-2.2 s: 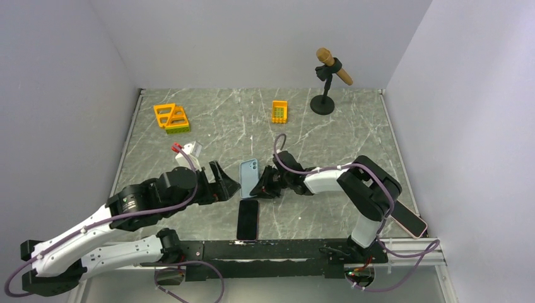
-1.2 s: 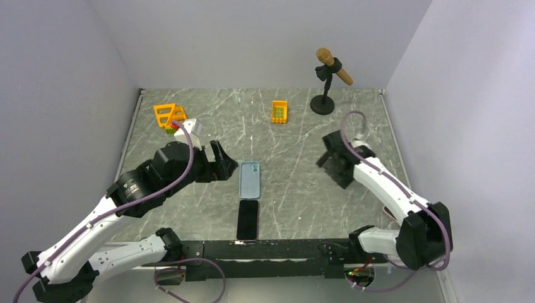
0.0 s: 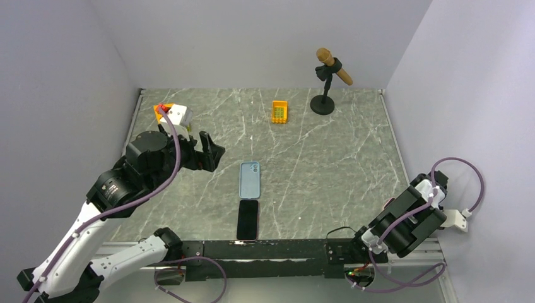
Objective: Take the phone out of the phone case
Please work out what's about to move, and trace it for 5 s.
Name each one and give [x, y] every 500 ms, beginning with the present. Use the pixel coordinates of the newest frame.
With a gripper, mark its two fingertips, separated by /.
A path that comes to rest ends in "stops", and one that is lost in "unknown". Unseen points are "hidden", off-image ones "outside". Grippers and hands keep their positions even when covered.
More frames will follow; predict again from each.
black smartphone: [408, 218] hidden hidden hidden [397, 206] [380, 183] [380, 183] [370, 180] [327, 168] stops
pink phone case: [408, 218] hidden hidden hidden [397, 206] [380, 183] [380, 183] [370, 180] [327, 168] stops
robot's left gripper: [197, 141]/[223, 148] [193, 143]/[220, 150] [194, 143]/[221, 150] [194, 142]/[221, 149] [197, 141]/[224, 148] [199, 141]/[225, 147] [198, 141]/[224, 147] [197, 141]/[223, 147] [199, 141]/[225, 147] [199, 143]/[225, 147] [207, 158]/[230, 160]
robot's right gripper: [419, 234]/[419, 234] [420, 240]/[420, 240] [422, 240]/[422, 240] [421, 244]/[421, 244] [416, 230]/[416, 230] [406, 189]/[407, 193] [399, 171]/[409, 189] [387, 178]/[396, 196] [329, 166]/[343, 183] [315, 149]/[336, 152] [307, 165]/[327, 162]

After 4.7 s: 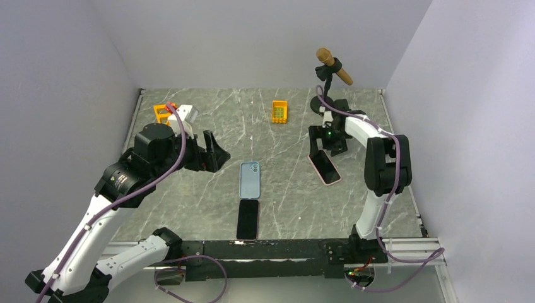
black smartphone: [324, 167] [322, 170] [314, 172] [300, 172] [291, 169] [286, 170] [281, 173] [276, 178] [243, 147] [242, 132] [244, 124]
pink phone case: [324, 167] [322, 170] [314, 172] [300, 172] [291, 169] [286, 170] [281, 173] [276, 178] [243, 147] [242, 132] [244, 124]
robot's left gripper: [205, 150]/[229, 154] [206, 161]/[229, 162] [215, 189]/[234, 181] [229, 192]/[243, 179] [249, 186]/[264, 177] [244, 171]/[260, 158] [249, 170]/[264, 159] [267, 174]/[269, 173] [238, 144]/[239, 144] [234, 135]/[234, 134] [235, 125]/[235, 125]
robot's right gripper: [310, 156]/[330, 156] [309, 171]/[329, 167] [305, 169]/[322, 173] [294, 160]/[308, 167] [285, 168]/[295, 180] [274, 166]/[289, 158] [273, 178]/[286, 162] [266, 186]/[278, 170] [280, 177]/[304, 165] [279, 139]/[287, 151] [252, 124]/[253, 130]

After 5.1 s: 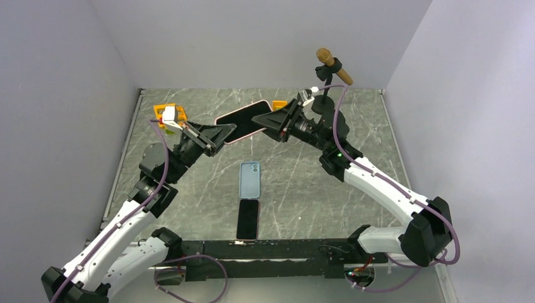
black smartphone: [244, 121] [257, 124] [276, 144] [273, 149] [273, 148] [274, 141] [270, 136] [268, 137] [269, 144] [265, 143] [266, 154]
pink phone case: [244, 121] [257, 124] [276, 144] [273, 149] [273, 148] [274, 141] [270, 136] [268, 137] [269, 144] [265, 143] [266, 154]
robot's left gripper: [235, 125]/[235, 125] [225, 137]/[235, 125] [235, 152]/[248, 150] [248, 168]/[251, 167] [253, 165]/[253, 165] [258, 162]/[258, 162] [261, 163]/[261, 163] [257, 165]/[257, 165] [250, 160]/[254, 161] [263, 148]/[264, 147] [265, 157]/[265, 157]
robot's right gripper: [253, 118]/[253, 122] [269, 114]/[270, 115] [283, 141]/[285, 141] [280, 142]/[281, 142] [279, 142]/[279, 142] [278, 132]/[277, 133] [259, 121]/[258, 122] [253, 120]/[252, 122] [258, 124]/[257, 126] [253, 126]/[254, 127] [267, 140]/[270, 141]

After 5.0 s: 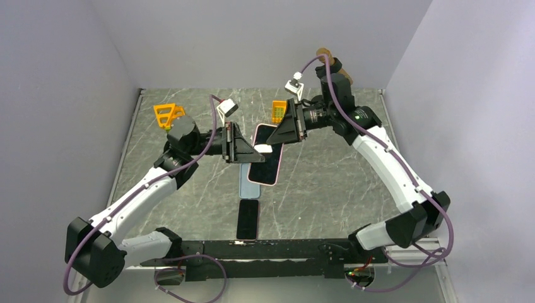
black smartphone: [266, 155] [258, 157] [259, 131] [261, 115] [259, 115] [259, 116] [258, 119] [263, 120] [270, 130] [275, 135] [276, 134]
pink phone case: [266, 155] [258, 157] [259, 131] [261, 115] [259, 115] [259, 116] [258, 119] [263, 120] [270, 130] [275, 135] [276, 134]
robot's left gripper: [265, 159]/[265, 158] [261, 158]/[261, 158] [238, 142]/[240, 137] [249, 148]/[249, 144] [252, 144]/[252, 140] [253, 141]/[253, 141] [254, 146]/[254, 147] [251, 144]/[254, 146] [227, 147]/[236, 148] [244, 139]/[247, 139] [252, 149]/[253, 149]
robot's right gripper: [267, 141]/[270, 143] [261, 147]/[261, 147] [267, 123]/[267, 124] [270, 107]/[270, 109] [268, 108]/[268, 110] [267, 109]/[267, 111] [267, 111]/[266, 113] [268, 113]/[267, 115] [281, 120]/[281, 122] stops

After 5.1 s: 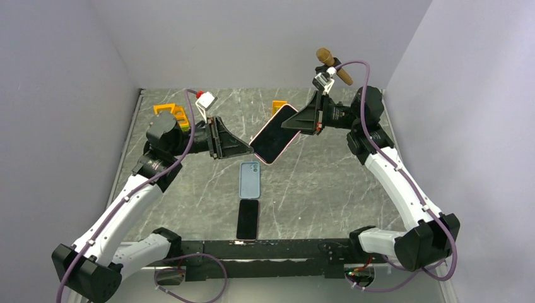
black smartphone: [276, 134] [274, 134] [271, 133] [267, 132] [262, 130] [258, 128] [265, 133] [269, 133] [269, 131] stops
pink phone case: [276, 134] [274, 134] [271, 133] [267, 132] [262, 130] [258, 128] [265, 133] [269, 133] [269, 131] stops
robot's left gripper: [253, 149]/[253, 149] [255, 147]/[255, 147] [251, 146]/[251, 146] [247, 148]/[247, 148] [247, 142]/[247, 143] [245, 149]/[246, 149] [231, 152]/[242, 151] [248, 144]/[248, 139] [246, 150]/[246, 144] [249, 149]/[250, 143] [252, 147]/[252, 140]
robot's right gripper: [282, 124]/[282, 125] [281, 124]/[281, 125] [279, 122]/[278, 123] [276, 123]/[274, 124] [270, 111]/[268, 113] [256, 114]/[256, 116] [269, 118]/[269, 120] [268, 120]/[268, 122] [268, 117]/[268, 119] [269, 116]/[268, 117] [262, 117]/[262, 118]

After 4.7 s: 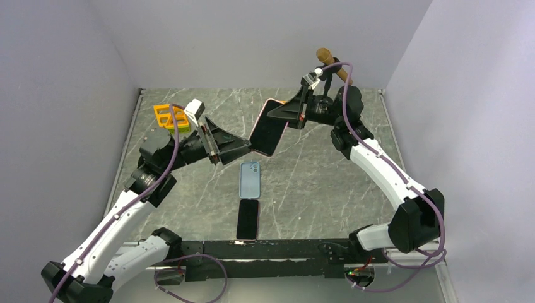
black smartphone: [268, 127] [265, 130] [262, 126] [260, 120] [259, 118] [257, 115] [257, 126] [259, 146] [262, 166] [266, 191] [269, 217]
pink phone case: [268, 127] [265, 130] [262, 126] [260, 120] [259, 118] [257, 115] [268, 112] [278, 144] [274, 174] [273, 179] [273, 179]
robot's left gripper: [250, 148]/[250, 141] [256, 146]/[255, 140] [259, 137]/[259, 137] [257, 131]/[257, 130] [257, 130]/[257, 129] [257, 128]/[257, 128] [255, 131]/[255, 131] [254, 158]/[254, 158] [256, 173]/[257, 173] [269, 204]/[270, 204] [272, 227]/[273, 227]
robot's right gripper: [267, 115]/[267, 116] [261, 118]/[261, 119] [265, 128]/[265, 136] [271, 145]/[270, 151] [267, 146]/[267, 148] [260, 140]/[261, 141] [258, 135]/[259, 136] [282, 148]/[283, 150] [274, 188]/[276, 189] [273, 189]/[278, 192] [299, 170]/[318, 179]

